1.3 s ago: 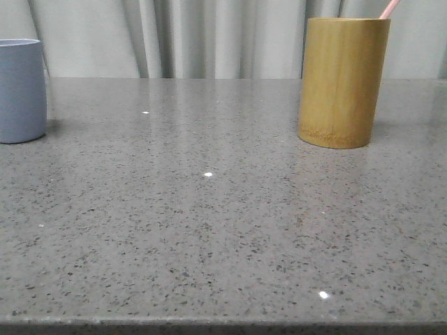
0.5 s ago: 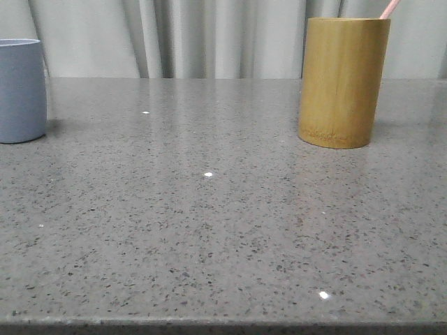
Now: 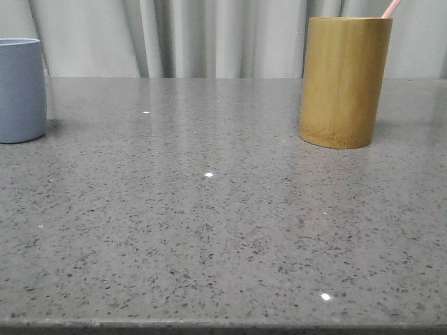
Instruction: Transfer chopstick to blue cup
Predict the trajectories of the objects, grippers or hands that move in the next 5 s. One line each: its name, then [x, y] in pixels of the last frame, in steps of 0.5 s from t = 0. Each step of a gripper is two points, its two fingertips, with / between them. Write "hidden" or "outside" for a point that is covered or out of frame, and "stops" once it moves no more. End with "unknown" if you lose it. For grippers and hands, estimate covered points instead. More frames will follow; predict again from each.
blue cup: [13, 91] [13, 91] [13, 91] [13, 91] [13, 91] [13, 91] [13, 91] [43, 69] [147, 49] [196, 76] [214, 92]
black gripper: outside outside outside outside outside outside outside [0, 53]/[14, 45] [106, 33]/[121, 25] [159, 58]/[175, 50] [169, 59]/[194, 50]

